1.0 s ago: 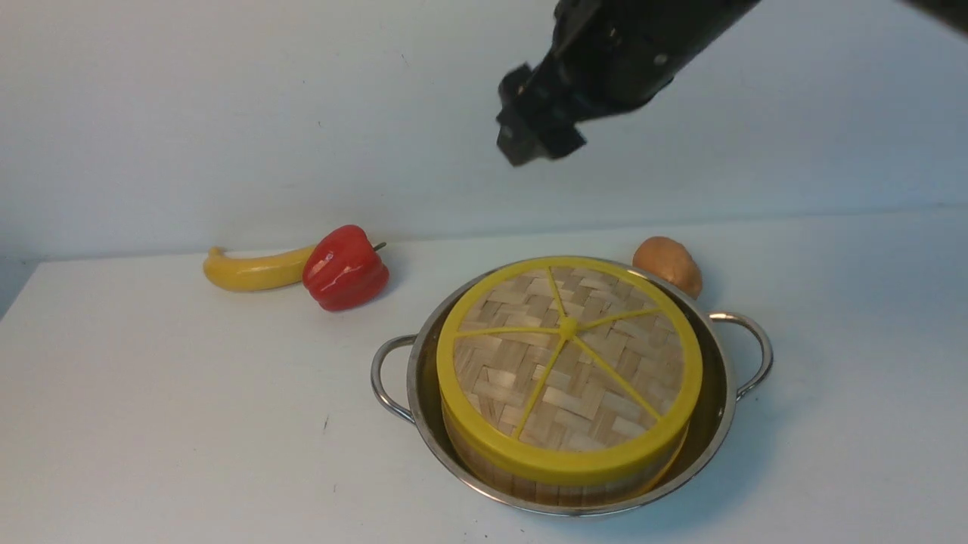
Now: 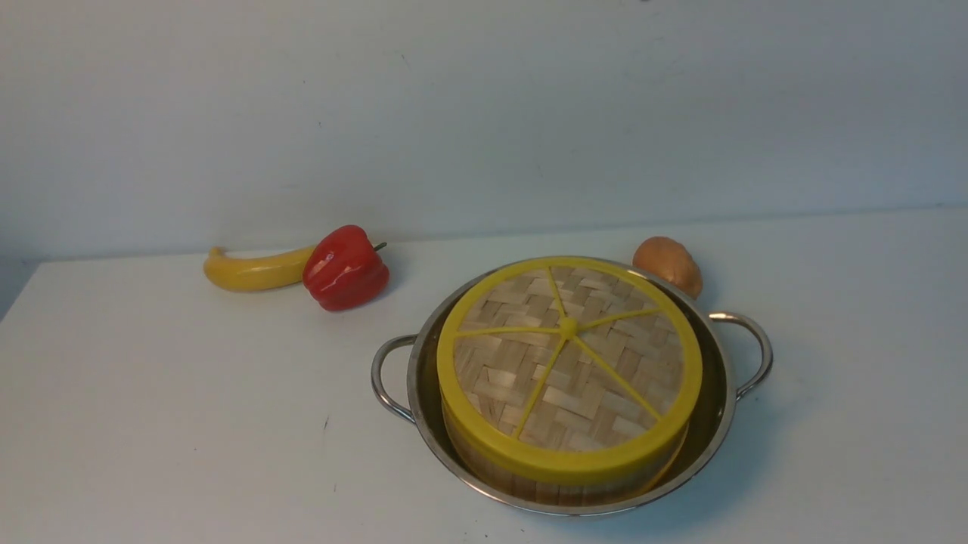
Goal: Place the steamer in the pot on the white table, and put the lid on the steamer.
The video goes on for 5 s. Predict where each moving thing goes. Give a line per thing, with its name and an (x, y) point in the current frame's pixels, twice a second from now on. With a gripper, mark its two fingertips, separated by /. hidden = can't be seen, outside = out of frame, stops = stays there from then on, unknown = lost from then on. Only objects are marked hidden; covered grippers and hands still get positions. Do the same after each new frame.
robot's left gripper: outside outside outside outside outside outside outside outside outside (8, 535)/(21, 534) outside

